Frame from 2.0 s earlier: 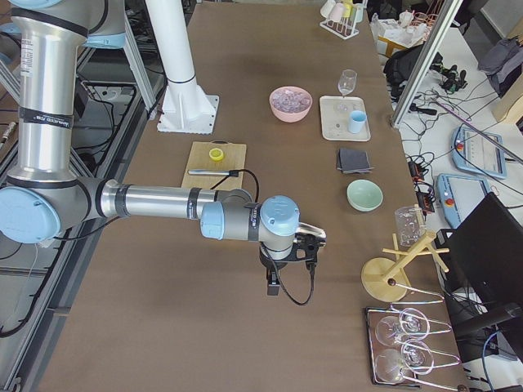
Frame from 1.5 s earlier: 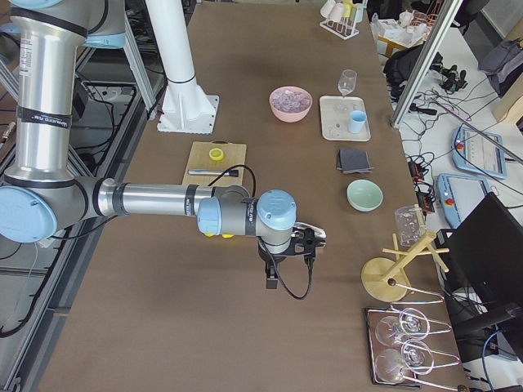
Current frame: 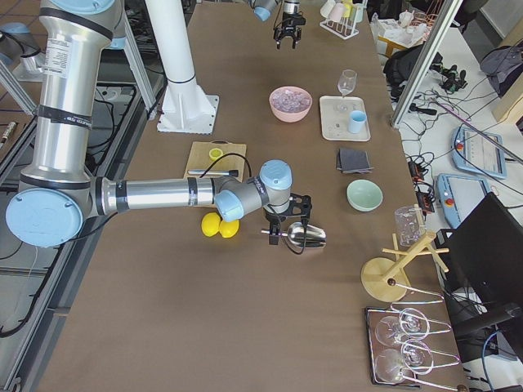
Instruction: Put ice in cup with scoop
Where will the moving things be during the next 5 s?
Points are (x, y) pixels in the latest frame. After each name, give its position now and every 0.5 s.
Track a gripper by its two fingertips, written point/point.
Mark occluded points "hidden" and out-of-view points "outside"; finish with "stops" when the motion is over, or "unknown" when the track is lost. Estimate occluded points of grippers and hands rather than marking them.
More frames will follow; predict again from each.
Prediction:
metal scoop: (300, 235) (300, 235) (300, 235) (300, 235) (300, 235) (300, 235) (300, 235) (300, 232) (300, 221) (300, 209) (303, 196)
robot's left gripper: (293, 47)/(279, 48) (289, 63)/(274, 63) (289, 74)/(273, 74) (286, 83)/(270, 83) (289, 88)/(272, 88) (292, 90)/(275, 90) (296, 90)/(279, 91) (297, 89)/(280, 90) (295, 90)/(279, 91) (294, 91)/(278, 93) (293, 95)/(276, 97)
robot's right gripper: (278, 218)/(275, 241) (274, 220)/(273, 242) (273, 223)/(272, 244) (273, 223)/(272, 240) (273, 223)/(270, 241) (269, 225)/(267, 243) (267, 228)/(266, 241) (267, 230)/(267, 236) (265, 222)/(265, 227) (266, 214)/(268, 219) (273, 210)/(277, 214)

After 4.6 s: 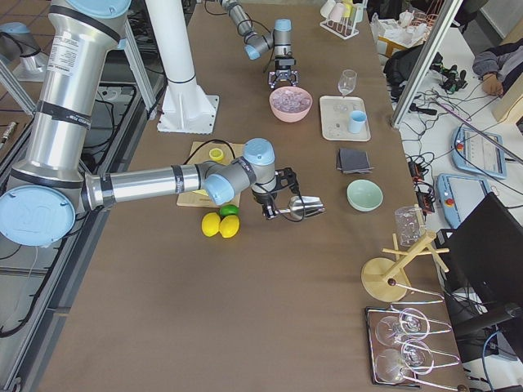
metal scoop: (300, 208) (304, 195) (308, 182) (306, 160) (301, 132) (295, 105) (294, 99) (293, 96) (292, 94) (289, 96) (286, 99)
robot's right gripper: (267, 214)/(268, 218) (275, 209)/(278, 213) (285, 206)/(290, 209) (300, 173)/(306, 175) (299, 147)/(305, 147) (293, 125)/(299, 125) (287, 111)/(292, 111) (287, 102)/(292, 102) (290, 94)/(295, 94) (288, 97)/(293, 97) (283, 99)/(288, 99)

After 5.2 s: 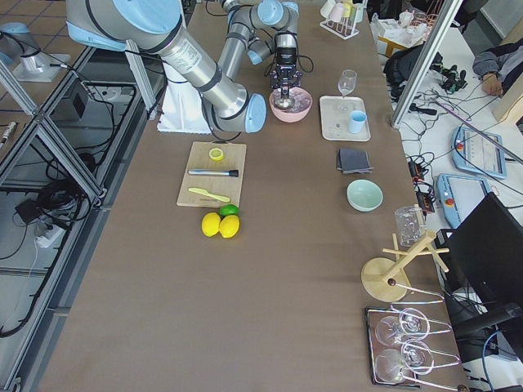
metal scoop: (284, 100) (285, 101) (285, 101) (285, 101) (286, 102) (286, 103) (287, 105) (285, 106) (284, 108) (292, 107) (300, 107)
robot's right gripper: (281, 99)/(286, 99) (281, 100)/(286, 100) (282, 101)/(287, 101) (282, 108)/(287, 108) (284, 113)/(288, 113) (286, 117)/(290, 117) (287, 124)/(291, 124) (282, 131)/(287, 131) (282, 132)/(287, 132) (288, 131)/(293, 131) (292, 127)/(296, 128)

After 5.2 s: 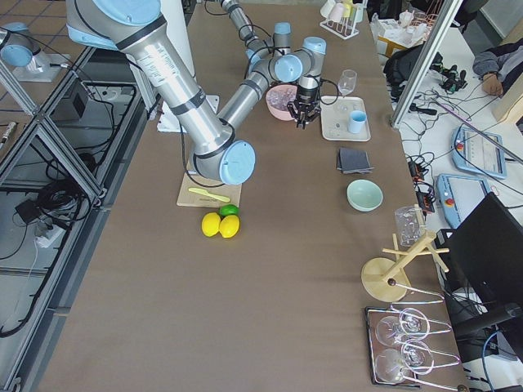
metal scoop: (304, 107) (322, 112) (343, 111) (348, 111) (351, 111) (353, 111) (355, 110) (356, 110) (356, 110) (351, 125) (345, 146)
robot's left gripper: (295, 94)/(278, 96) (294, 93)/(278, 95) (289, 87)/(272, 88) (288, 77)/(272, 77) (295, 63)/(278, 63) (305, 42)/(290, 44) (311, 20)/(301, 25) (309, 3)/(305, 8) outside outside outside
robot's right gripper: (297, 127)/(301, 128) (313, 135)/(318, 136) (330, 130)/(335, 132) (335, 125)/(340, 127) (338, 124)/(343, 126) (341, 120)/(346, 121) (344, 120)/(349, 122) (346, 122)/(351, 123) (347, 123)/(352, 124) (346, 123)/(351, 124) (332, 143)/(337, 145)

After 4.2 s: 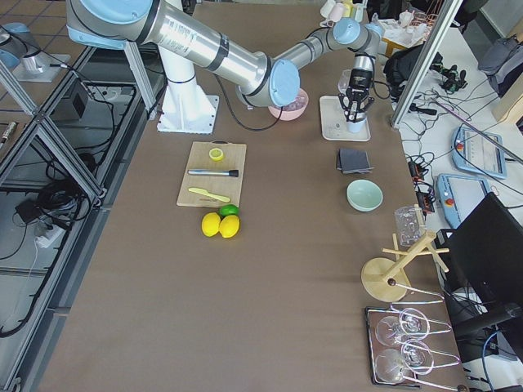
metal scoop: (355, 110) (349, 131) (343, 152) (334, 181) (319, 226) (314, 246) (310, 265) (307, 270) (305, 270) stops
robot's right gripper: (347, 123)/(352, 124) (344, 127)/(350, 128) (320, 152)/(324, 155) (291, 195)/(292, 200) (272, 235)/(272, 240) (265, 260)/(265, 266) (263, 268)/(263, 274) (262, 270)/(262, 276) (260, 270)/(260, 276) (259, 269)/(259, 275) (262, 263)/(262, 275)

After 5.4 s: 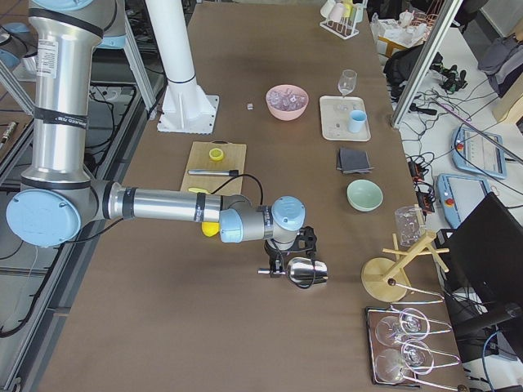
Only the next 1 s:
robot's right gripper: (269, 253)/(270, 272) (278, 247)/(279, 275) (273, 246)/(275, 276)

